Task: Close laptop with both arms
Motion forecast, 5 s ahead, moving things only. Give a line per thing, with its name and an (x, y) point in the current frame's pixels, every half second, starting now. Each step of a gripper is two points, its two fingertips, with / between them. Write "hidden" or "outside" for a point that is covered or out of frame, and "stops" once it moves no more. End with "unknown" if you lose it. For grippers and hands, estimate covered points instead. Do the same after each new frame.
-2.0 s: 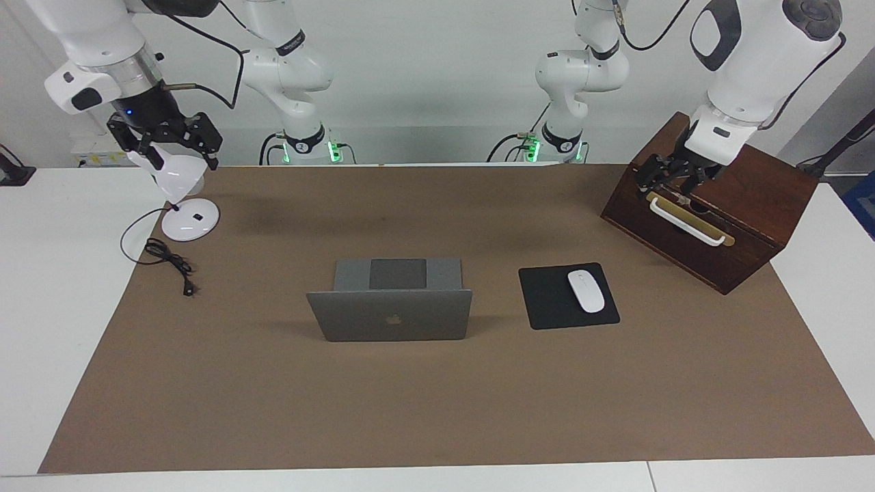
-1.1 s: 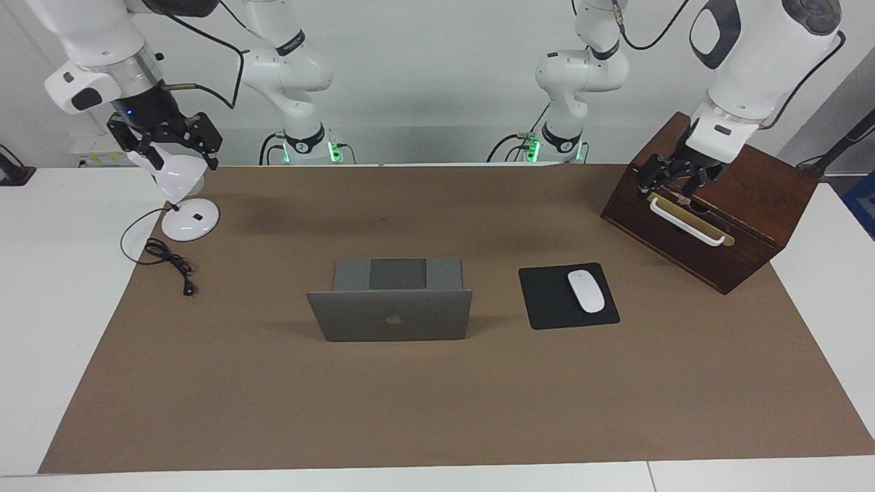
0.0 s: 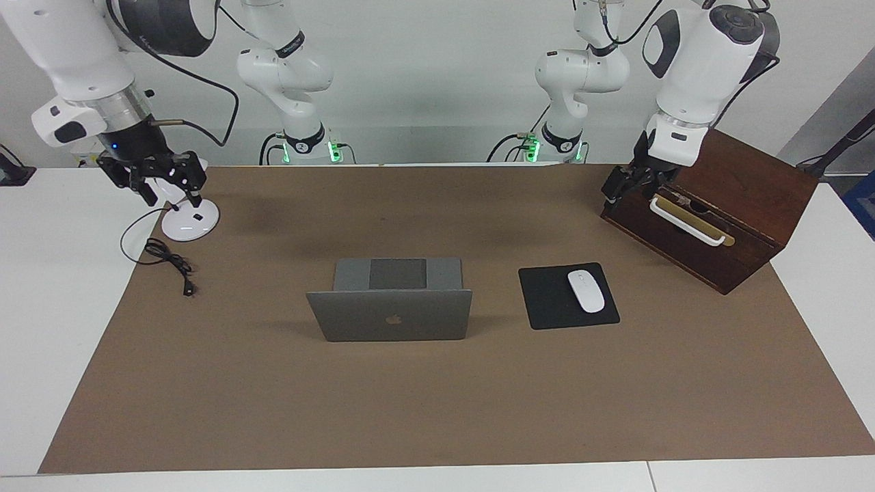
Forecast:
robot's left gripper: (613, 208)/(646, 197) (599, 211)/(622, 190) (574, 205)/(579, 194) (550, 210)/(550, 210) (513, 223)/(513, 222) (479, 241)/(479, 241) (468, 256)/(468, 256) (451, 268)/(450, 267) stops
robot's right gripper: (155, 204)/(196, 205) (146, 271)/(171, 272) (184, 339)/(185, 339) (262, 358)/(263, 358) (301, 354)/(301, 354) (340, 343)/(341, 343) (368, 331)/(369, 331) (384, 323)/(385, 323) (388, 318)/(388, 318) (381, 317)/(382, 317) (386, 309)/(386, 309)

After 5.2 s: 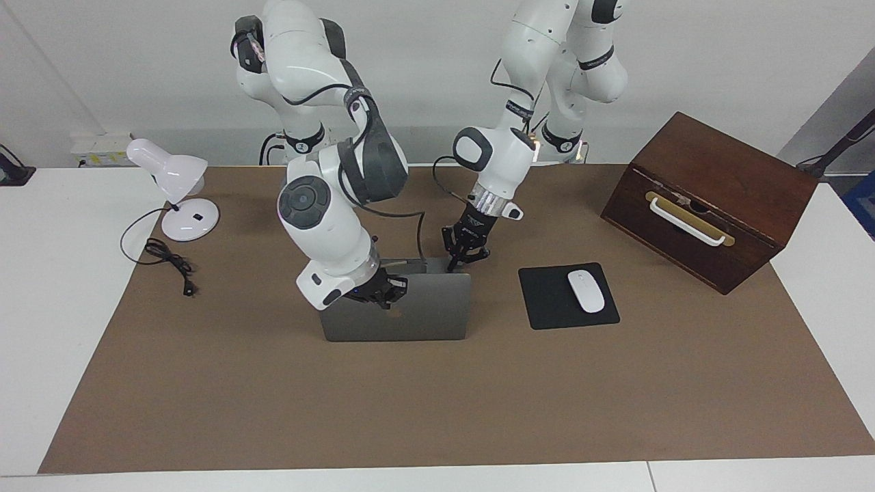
robot's right gripper: (386, 305)/(386, 305) (387, 295)/(388, 295) (381, 290)/(382, 290) (374, 287)/(374, 287) stops

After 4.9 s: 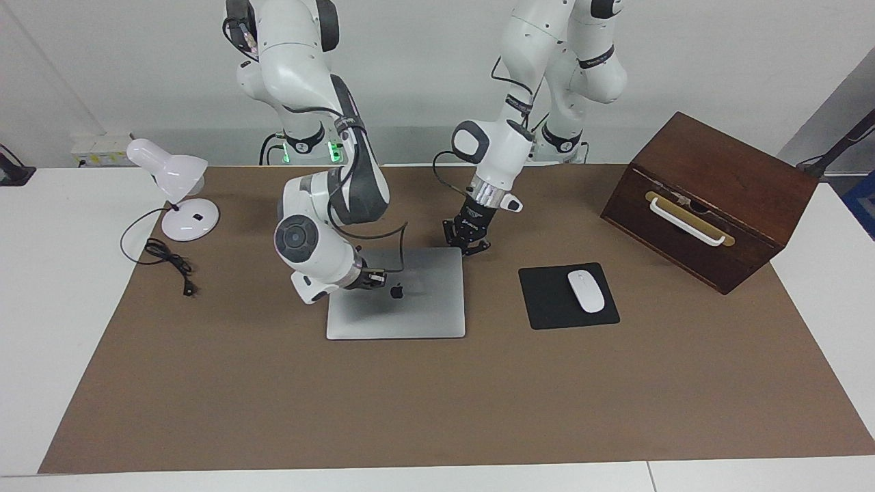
robot's left gripper: (452, 264)/(452, 264) (452, 264)/(452, 264) (452, 264)/(452, 264) (452, 264)/(452, 264) (454, 264)/(454, 264) (456, 260)/(456, 260) (454, 251)/(454, 250) (472, 257)/(471, 257) (507, 276)/(506, 276) (542, 293)/(541, 293) (567, 313)/(566, 312)
robot's right gripper: (369, 285)/(369, 285) (369, 286)/(369, 286) (369, 284)/(370, 284) (370, 282)/(370, 282) (369, 277)/(370, 277) (365, 276)/(366, 276) (355, 275)/(356, 275) (319, 273)/(320, 273) (273, 267)/(275, 267) (208, 253)/(246, 253) (153, 234)/(202, 237)

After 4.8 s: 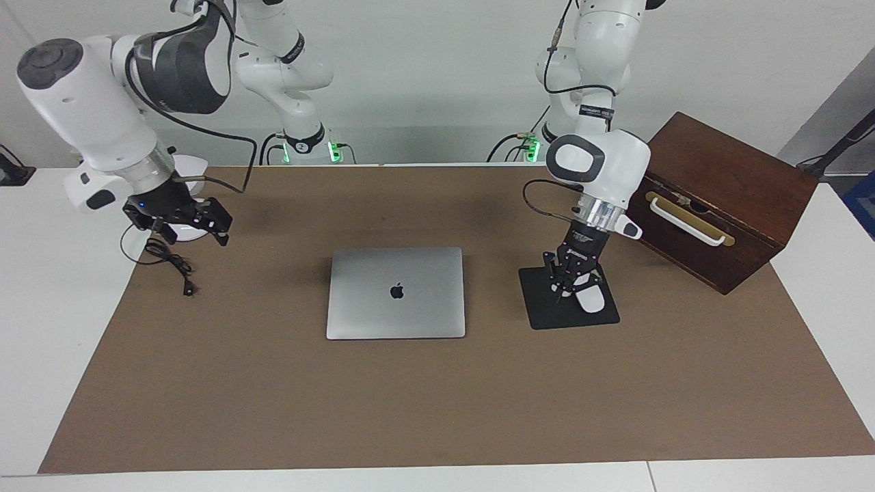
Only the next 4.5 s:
robot's left gripper: (558, 305)/(558, 304) (584, 323)/(583, 323) (587, 319)/(587, 319) (599, 296)/(599, 296) (623, 267)/(623, 267) (632, 248)/(647, 241) (635, 222)/(670, 210) (632, 216)/(667, 205) (632, 212)/(670, 203) (623, 212)/(661, 204)
robot's right gripper: (177, 241)/(225, 243) (129, 213)/(181, 216) (133, 168)/(185, 171) (143, 164)/(193, 167) stops

